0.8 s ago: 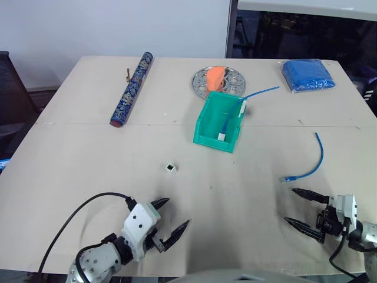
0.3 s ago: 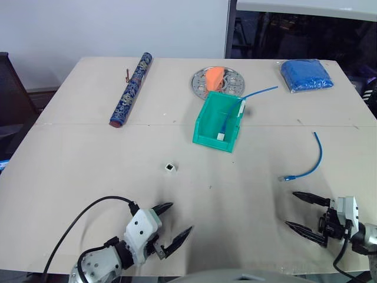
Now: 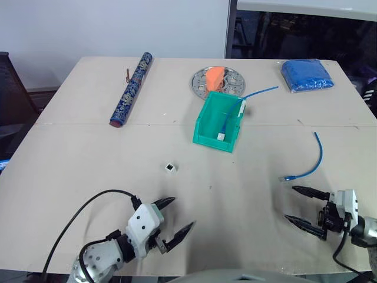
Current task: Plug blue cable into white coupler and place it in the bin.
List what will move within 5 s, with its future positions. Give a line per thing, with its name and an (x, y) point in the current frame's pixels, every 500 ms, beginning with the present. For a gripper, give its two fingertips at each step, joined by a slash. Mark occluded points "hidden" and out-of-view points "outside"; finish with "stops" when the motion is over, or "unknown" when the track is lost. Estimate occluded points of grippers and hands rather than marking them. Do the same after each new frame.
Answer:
blue network cable: (313, 166) (313, 166) (295, 167) (277, 168) (261, 169) (259, 170) (278, 140) (291, 121) (292, 123) stops
left gripper: (176, 198)/(195, 222) (188, 169)/(197, 205) (196, 163)/(202, 197) (203, 157)/(206, 188) (213, 154)/(214, 183) (224, 169)/(225, 182) (247, 151)/(248, 154) (260, 138)/(260, 140) (244, 134)/(249, 144) (188, 125)/(207, 142) (184, 140)/(198, 152)
right gripper: (292, 187)/(284, 215) (291, 159)/(287, 186) (280, 156)/(275, 183) (270, 154)/(262, 180) (268, 160)/(260, 184) (285, 177)/(275, 203) (275, 156)/(270, 171) (264, 135)/(262, 140) (264, 130)/(262, 132) (269, 132)/(268, 134) (267, 133)/(265, 136)

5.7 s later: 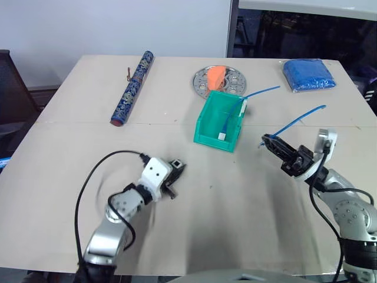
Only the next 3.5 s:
blue network cable: (292, 124) (250, 121) (238, 127) (230, 127) (221, 128) (226, 124) (230, 88) (223, 95)
small white coupler: (177, 165) (210, 165) (216, 169) (216, 172) (215, 172) (214, 163) (216, 128) (212, 127)
left gripper: (179, 162)/(186, 165) (213, 163)/(217, 171) (220, 168)/(224, 177) (220, 170)/(223, 179) (219, 170)/(222, 179) (221, 163)/(223, 181) (188, 134)/(203, 154) (167, 135)/(189, 151)
right gripper: (264, 135)/(262, 138) (226, 150)/(224, 156) (216, 157)/(214, 164) (213, 160)/(212, 166) (211, 160)/(210, 167) (212, 148)/(212, 153) (215, 112)/(214, 115) (256, 91)/(241, 100)

